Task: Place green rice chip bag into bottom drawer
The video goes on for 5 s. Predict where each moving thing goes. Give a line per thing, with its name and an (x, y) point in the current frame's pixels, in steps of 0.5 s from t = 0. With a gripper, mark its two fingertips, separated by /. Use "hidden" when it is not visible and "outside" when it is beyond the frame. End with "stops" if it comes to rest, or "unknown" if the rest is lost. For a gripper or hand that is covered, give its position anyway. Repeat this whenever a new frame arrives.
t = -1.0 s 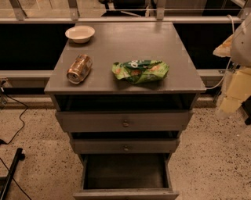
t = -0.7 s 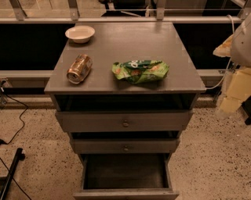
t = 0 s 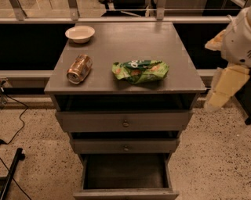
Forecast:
green rice chip bag: (140, 71) (140, 71) (140, 71) (140, 72) (135, 77) (131, 85) (129, 105) (128, 129) (128, 137) (149, 142) (173, 152)
robot gripper: (209, 109)/(205, 46) (175, 97)/(171, 45) (156, 96)/(151, 52) (148, 89)/(146, 58) (144, 84)/(142, 64) (141, 91)/(140, 71) (140, 110)/(139, 91) (140, 134)/(139, 116) (140, 143)/(139, 124) (160, 148)/(159, 130) (184, 160)/(184, 140)

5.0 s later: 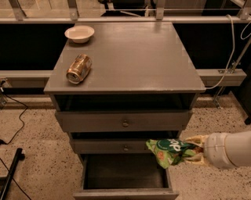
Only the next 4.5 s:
green rice chip bag: (173, 152) (169, 152) (168, 157) (167, 161) (166, 165) (164, 168) (159, 168) (154, 168) (147, 170) (143, 170)
robot gripper: (184, 160)/(184, 140) (181, 160)/(180, 141) (179, 165)/(178, 147) (177, 169)/(177, 153) (175, 173)/(175, 158) (172, 176)/(172, 162) (166, 175)/(167, 162) (159, 175)/(161, 163) (152, 176)/(154, 165) (148, 176)/(150, 165)

